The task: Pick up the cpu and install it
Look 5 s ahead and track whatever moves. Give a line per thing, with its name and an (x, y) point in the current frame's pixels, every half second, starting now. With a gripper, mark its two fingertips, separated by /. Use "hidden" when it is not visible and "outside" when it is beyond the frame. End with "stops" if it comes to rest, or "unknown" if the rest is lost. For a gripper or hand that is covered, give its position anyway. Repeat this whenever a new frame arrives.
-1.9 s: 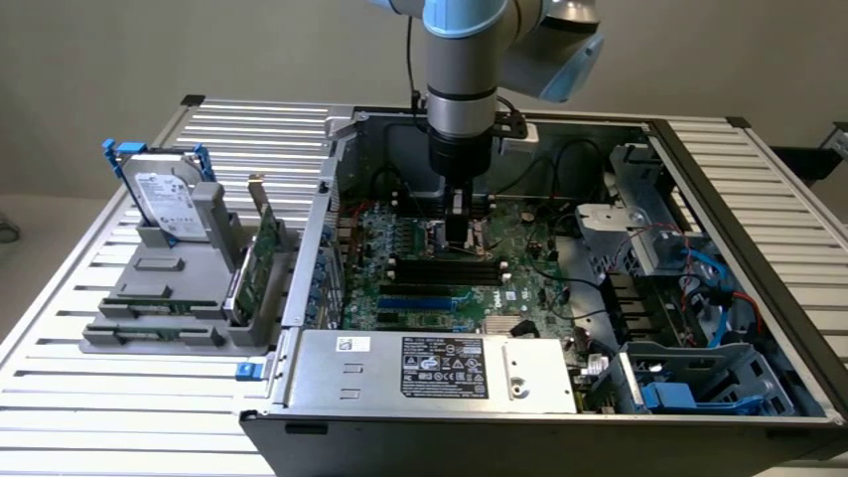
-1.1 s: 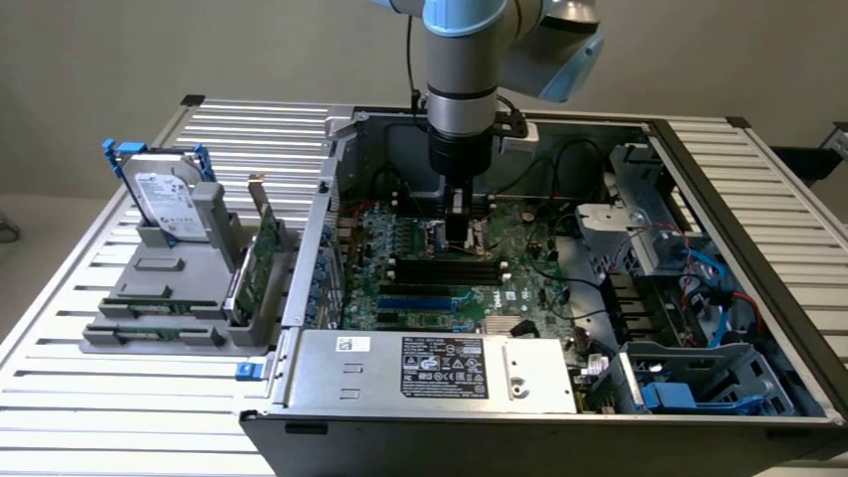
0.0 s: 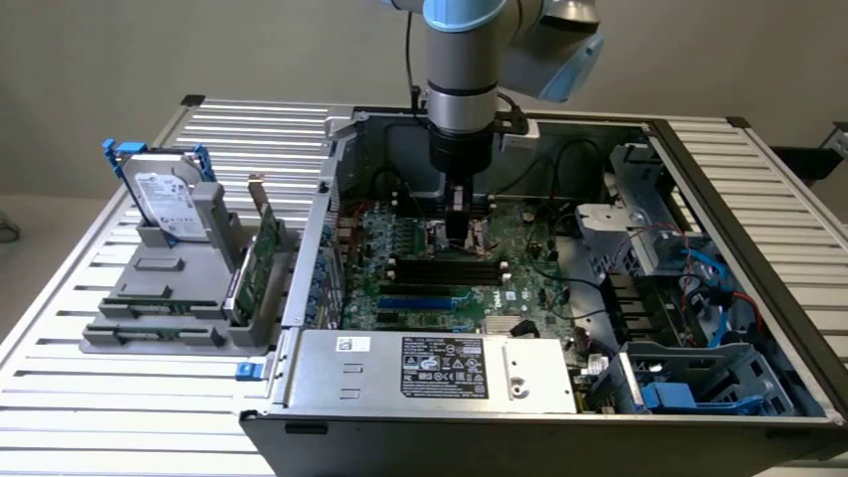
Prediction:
gripper: (457, 248)/(458, 222) (458, 242)/(459, 217) (459, 235)/(460, 212) (460, 230)/(460, 212) (463, 219)/(463, 208) (470, 210)/(470, 208) (482, 208)/(482, 208) (497, 208)/(497, 207) (512, 206)/(512, 206) (525, 206)/(525, 206) (539, 207)/(539, 206)

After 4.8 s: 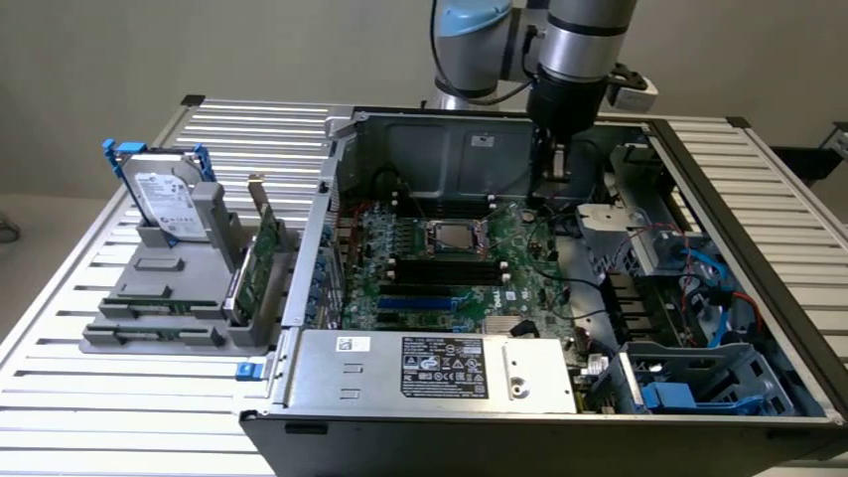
metal CPU socket load plate: (488, 233) (488, 233) (488, 233) (488, 233) (488, 233) (487, 231) (485, 227) (480, 225) (466, 230) (454, 236) (454, 236)
gripper: (535, 206)/(535, 206) (542, 209)/(542, 209) (541, 214)/(541, 214) (539, 219)/(539, 219) (537, 221)/(537, 221) (529, 219)/(529, 219) (517, 218)/(517, 217) (504, 215)/(504, 215) (492, 215)/(492, 215) (482, 217)/(481, 217) (471, 217)/(471, 217)

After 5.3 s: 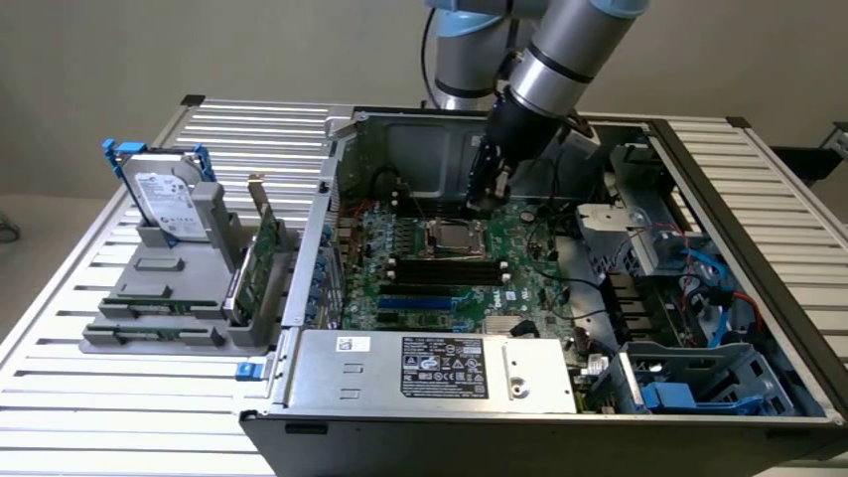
gripper: (465, 217)/(465, 217) (453, 218)/(453, 218) (440, 219)/(440, 219) (436, 221)/(436, 221) (435, 221)/(435, 221) (432, 223)/(432, 223) (431, 226)/(431, 226) stops

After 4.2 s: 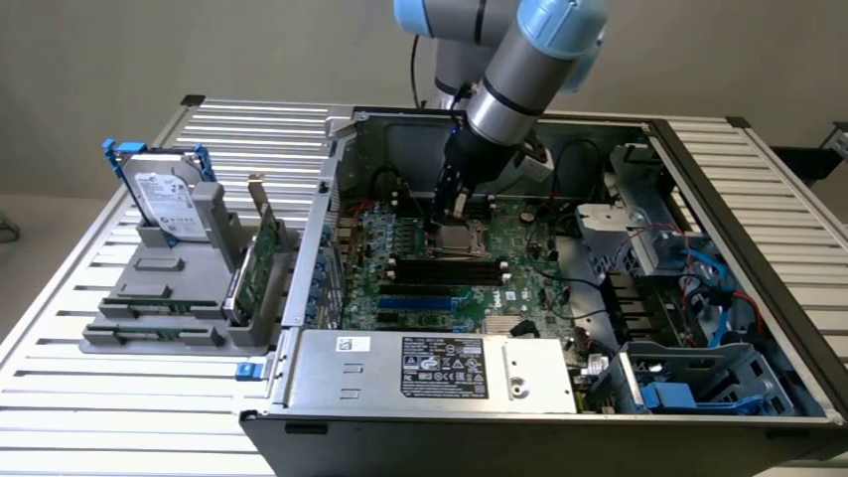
gripper: (430, 230)/(430, 230) (430, 231)/(430, 231) (430, 232)/(430, 232) (430, 232)/(430, 232) (430, 232)/(430, 232) (430, 231)/(430, 231) (429, 230)/(429, 229) (421, 227)/(421, 226) (412, 222)/(412, 222) (402, 216)/(402, 216) (399, 214)/(399, 214)

